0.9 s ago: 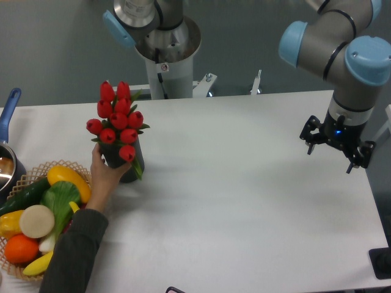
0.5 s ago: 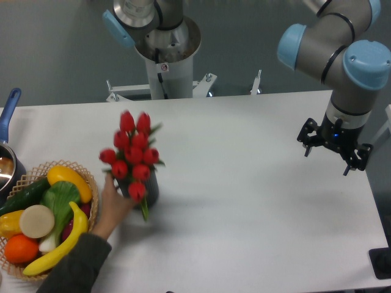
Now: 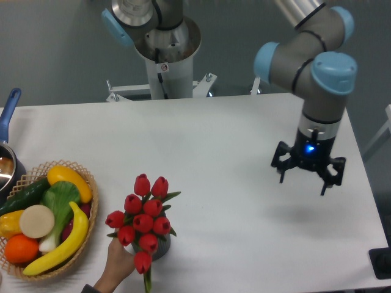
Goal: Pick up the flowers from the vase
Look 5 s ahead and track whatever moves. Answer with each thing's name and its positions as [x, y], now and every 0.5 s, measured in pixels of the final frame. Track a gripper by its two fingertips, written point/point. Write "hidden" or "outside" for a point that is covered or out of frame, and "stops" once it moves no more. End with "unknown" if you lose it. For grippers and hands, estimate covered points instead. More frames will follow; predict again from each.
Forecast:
red tulip bouquet: [144, 224] [144, 224] [144, 224] [144, 224] [141, 223] [137, 224] [138, 221] [136, 213] [151, 199] [197, 181] [277, 183]
gripper: [323, 190]/[285, 179] [276, 217]/[238, 202] [218, 230]/[185, 203] [184, 226]/[155, 196] [158, 229]/[132, 197] [141, 219]/[138, 214] [150, 215]/[150, 215] [140, 202]/[140, 202] [149, 192]/[149, 192] [193, 167]/[193, 167] [257, 167]/[257, 167]

